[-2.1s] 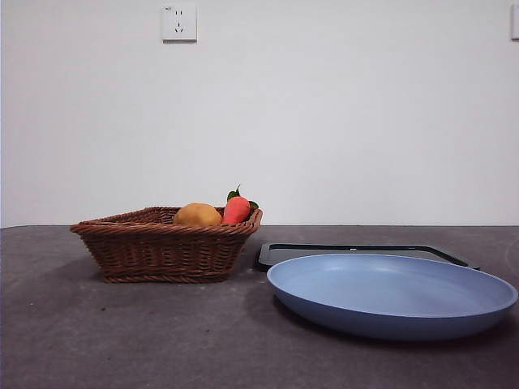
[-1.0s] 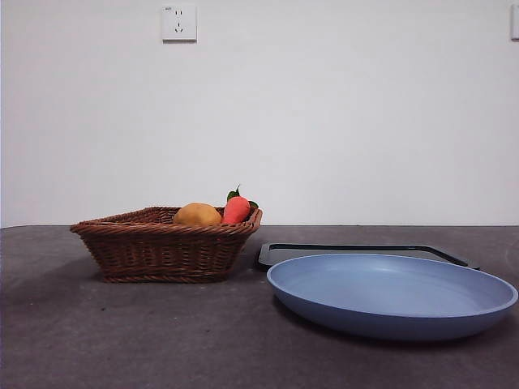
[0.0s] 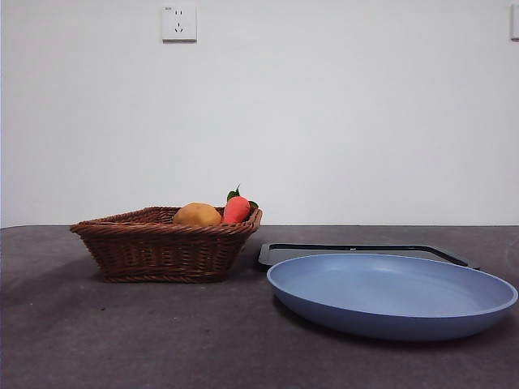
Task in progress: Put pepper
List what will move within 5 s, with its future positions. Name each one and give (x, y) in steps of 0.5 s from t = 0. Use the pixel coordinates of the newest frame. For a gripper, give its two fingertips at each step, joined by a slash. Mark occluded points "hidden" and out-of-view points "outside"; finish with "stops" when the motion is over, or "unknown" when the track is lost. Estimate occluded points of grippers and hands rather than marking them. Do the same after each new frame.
blue plate: (392, 296) (392, 296) (391, 296) (387, 291) (392, 271) (411, 146) (422, 83) (423, 82) (423, 82) (419, 81) (402, 117)
green pepper: hidden hidden hidden hidden hidden hidden hidden hidden hidden (184, 203) (238, 169)
left gripper: outside outside outside outside (1, 80)/(42, 43) (112, 130)/(158, 113) (161, 210)/(206, 206) (165, 243)/(208, 240) (173, 249)/(205, 246) (177, 220)/(203, 222) (227, 168)/(259, 171)
right gripper: outside (472, 190)/(516, 202) (462, 276)/(495, 288) (469, 283)/(477, 288) (473, 252)/(480, 258) (486, 169)/(492, 174) outside outside outside (517, 70)/(517, 75) (496, 111)/(500, 116)

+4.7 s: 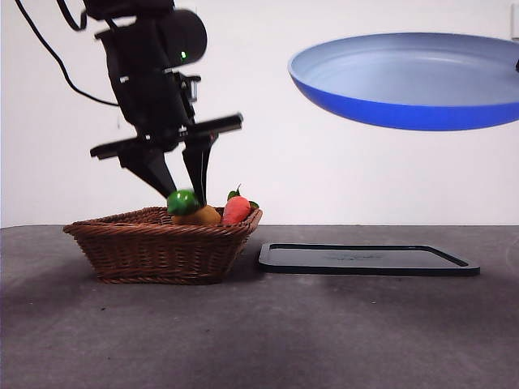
blue plate: (417, 80) (393, 140) (375, 189) (379, 197) (381, 196) (371, 206) (360, 234) (359, 246) stops
green pepper: (184, 203) (272, 148) (345, 124) (359, 184) (368, 186) (361, 198) (354, 229) (354, 241) stops
left gripper: (176, 202)/(203, 206) (260, 147)/(294, 149) (330, 122)/(369, 124) (340, 181)/(379, 184) (319, 116)/(364, 106) (289, 16)/(334, 0) outside outside outside outside outside
right gripper: (517, 70)/(517, 75) (483, 137)/(487, 142) (458, 191)/(463, 196) (464, 196)/(468, 201) (467, 194)/(472, 199) (449, 203)/(454, 210) (426, 234)/(431, 241) (421, 235)/(442, 247) (447, 71)/(472, 83) outside outside

